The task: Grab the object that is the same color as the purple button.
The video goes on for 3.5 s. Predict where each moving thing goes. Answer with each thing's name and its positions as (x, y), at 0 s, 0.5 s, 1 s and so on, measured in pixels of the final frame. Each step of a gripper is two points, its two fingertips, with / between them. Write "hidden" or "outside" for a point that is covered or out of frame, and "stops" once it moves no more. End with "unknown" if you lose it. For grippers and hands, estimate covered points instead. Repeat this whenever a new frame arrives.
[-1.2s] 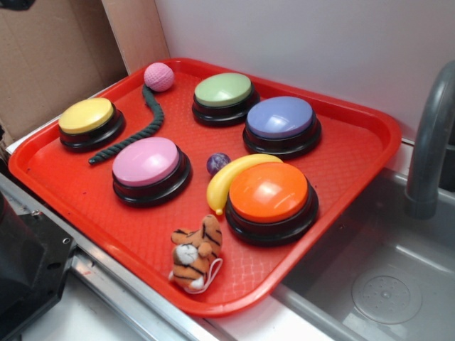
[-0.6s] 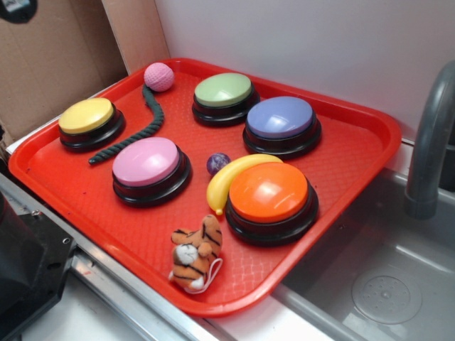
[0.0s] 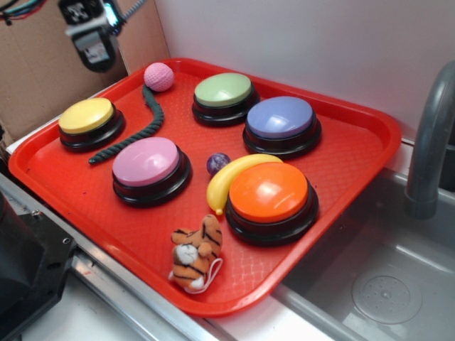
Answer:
purple marble: (218, 164) (218, 164) (218, 164) (223, 163) hidden hidden (183, 115) (144, 49)
yellow toy banana: (233, 175) (233, 175) (233, 175) (265, 163) (281, 160) (286, 160) stops
robot's right gripper: (128, 44)/(122, 71) (187, 95)/(184, 127) (220, 141)/(214, 174) (235, 164)/(227, 197) (251, 164)/(245, 195) (244, 170)/(241, 192) (202, 123)/(210, 141) (147, 49)/(168, 59)

